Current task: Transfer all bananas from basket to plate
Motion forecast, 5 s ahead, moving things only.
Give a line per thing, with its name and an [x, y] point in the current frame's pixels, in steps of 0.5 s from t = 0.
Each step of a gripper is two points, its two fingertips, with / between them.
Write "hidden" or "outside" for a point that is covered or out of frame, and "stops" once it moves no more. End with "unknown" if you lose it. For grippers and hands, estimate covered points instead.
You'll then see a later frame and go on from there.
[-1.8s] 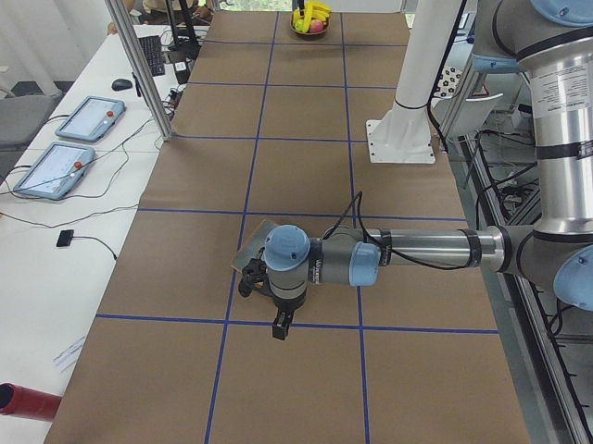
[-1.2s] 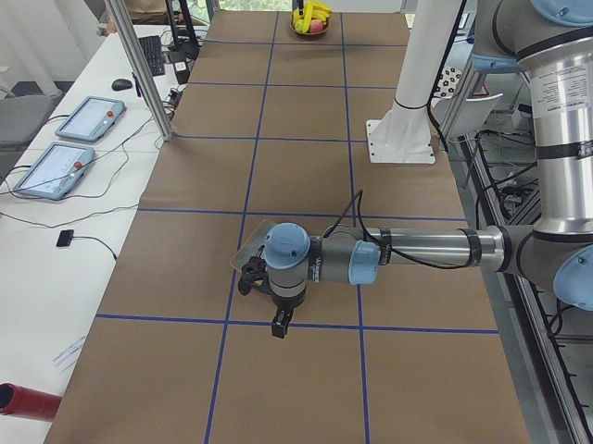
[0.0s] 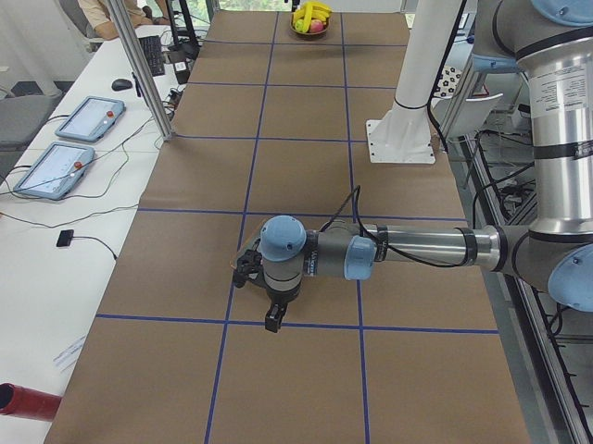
yellow banana: [307, 17] [307, 17] [307, 17] [306, 16] [304, 16] [288, 15] [271, 14] [258, 29] [249, 63] [246, 85] [248, 95]
robot's left gripper: [276, 326]/[289, 295] [276, 326]/[289, 295] [273, 325]/[287, 294] [274, 325]/[287, 294] [275, 326]/[289, 295] [276, 326]/[289, 295] [261, 321]/[278, 293] [234, 300]/[255, 274] [212, 270]/[232, 244] [212, 211]/[222, 185] [235, 151]/[232, 126]
robot's right gripper: [292, 16]/[285, 8] [301, 16]/[289, 9] [309, 18]/[295, 14] [315, 20]/[302, 17] [309, 19]/[303, 17] [303, 14]/[296, 12] [281, 10]/[275, 6] [260, 29]/[255, 25] [253, 66]/[248, 62] [254, 94]/[251, 89] [256, 105]/[252, 98]

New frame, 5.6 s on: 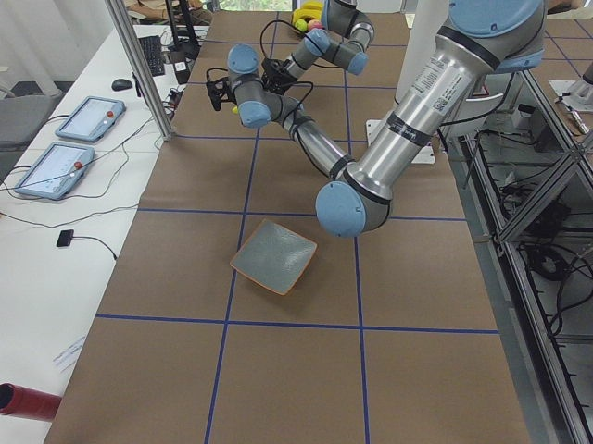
yellow banana: [250, 106] [254, 109] [255, 107] [255, 105] [254, 106] [254, 110] [251, 140] [254, 177] [258, 214] hidden hidden
robot's left gripper: [243, 124]/[236, 101] [246, 119]/[239, 96] [250, 119]/[244, 97] [250, 117]/[245, 102] [249, 114]/[246, 105] [247, 121]/[244, 112] [241, 150]/[239, 141] [243, 183]/[241, 172] [248, 215]/[247, 204] [247, 241]/[245, 229] [248, 255]/[245, 240]
robot's right gripper: [260, 109]/[255, 101] [265, 112]/[260, 104] [266, 113]/[260, 105] [265, 112]/[260, 104] [266, 107]/[260, 99] [267, 100]/[257, 85] [254, 85]/[246, 72] [246, 58]/[237, 47] [245, 47]/[236, 36] stops

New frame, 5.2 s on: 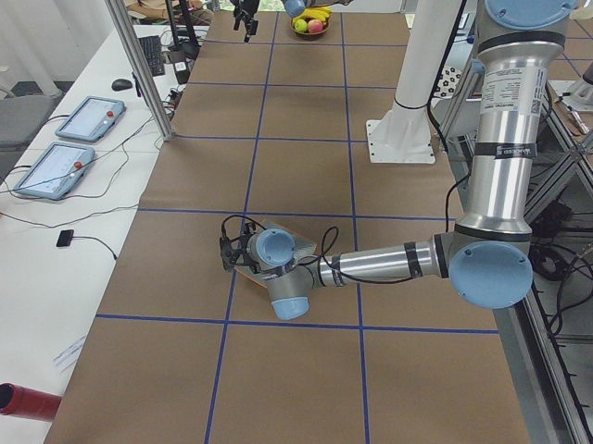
robot's left gripper: [248, 257]/[245, 241] [246, 256]/[244, 238] [236, 249]/[234, 227] [232, 250]/[231, 220] [230, 246]/[230, 216] [230, 243]/[230, 213] stops
robot's right gripper: [245, 44]/[236, 33] [244, 42]/[235, 31] [245, 28]/[237, 18] [263, 13]/[254, 4] [282, 10]/[272, 4] [299, 16]/[290, 10] [308, 17]/[300, 11] [308, 18]/[301, 11] [307, 22]/[301, 14] [305, 24]/[301, 19] [301, 22]/[298, 18]

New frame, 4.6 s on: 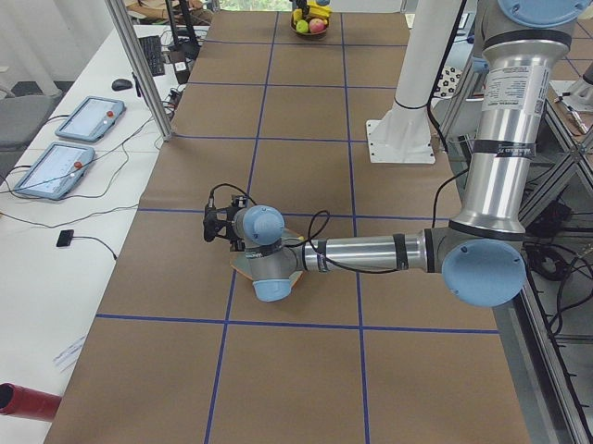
yellow banana: [311, 11] [301, 9] [291, 7] [280, 24] [269, 56] [257, 88] [257, 103] [260, 114] [262, 121] [262, 121] [266, 124]
robot's left gripper: [230, 239]/[232, 209] [231, 241]/[232, 210] [232, 243]/[233, 213] [232, 243]/[233, 213] [230, 238]/[231, 208] [224, 219]/[227, 190] [230, 178]/[237, 151] [254, 153]/[263, 129] [265, 141]/[275, 117] [269, 136]/[275, 120] [271, 136]/[275, 126]
robot's right gripper: [304, 24]/[300, 20] [300, 21]/[296, 17] [288, 16]/[284, 11] [264, 26]/[261, 22] [245, 64]/[244, 59] [245, 95]/[244, 92] [243, 114]/[244, 111] [249, 121]/[249, 119] [252, 123]/[252, 121] [253, 122]/[253, 121] [254, 117]/[253, 116]

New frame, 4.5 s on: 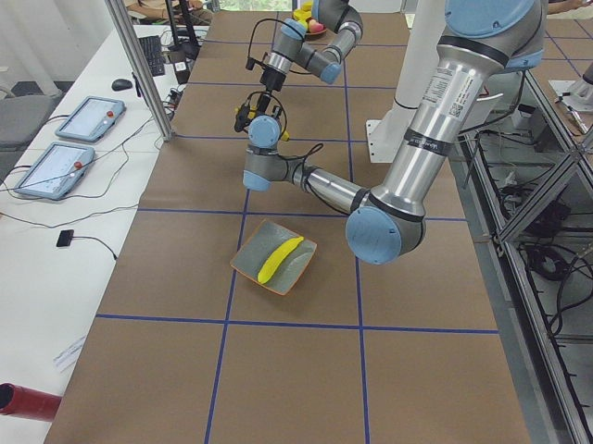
yellow banana: [262, 121] [266, 125] [261, 151] [254, 180] [253, 203] [255, 224] [262, 231] [269, 239] stops
robot's left gripper: [269, 136]/[275, 120] [271, 136]/[275, 126] [268, 154]/[271, 144] [256, 187]/[262, 177] [254, 221]/[264, 215] [253, 237]/[264, 234] [244, 244]/[268, 238] [231, 250]/[258, 240] [220, 247]/[244, 230] [217, 244]/[239, 225] [216, 239]/[239, 221]
robot's right gripper: [253, 122]/[253, 121] [254, 116]/[253, 115] [256, 101]/[256, 100] [254, 86]/[253, 81] [257, 68]/[253, 61] [261, 55]/[255, 48] [261, 52]/[256, 45] [263, 48]/[257, 41] [273, 37]/[266, 30] [286, 19]/[279, 12] [299, 10]/[293, 3]

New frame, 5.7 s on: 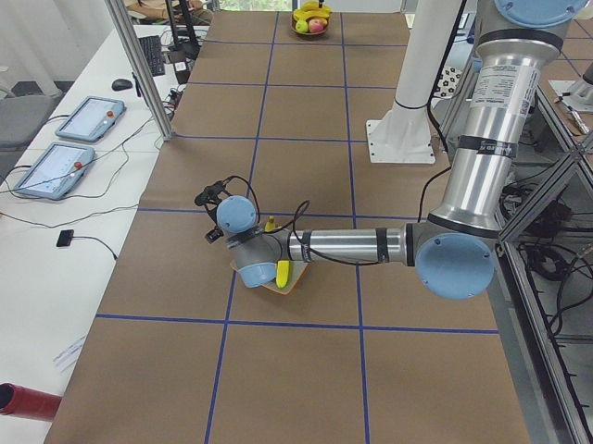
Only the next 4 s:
curved yellow banana: [316, 7] [316, 7] [316, 7] [316, 6] [316, 6] hidden hidden hidden [247, 18]
robot's right gripper: [319, 13]/[318, 6] [320, 13]/[319, 7] [319, 12]/[319, 7] [320, 13]/[319, 7] [320, 13]/[320, 8] [315, 9]/[315, 6] outside outside [260, 19]/[259, 15]

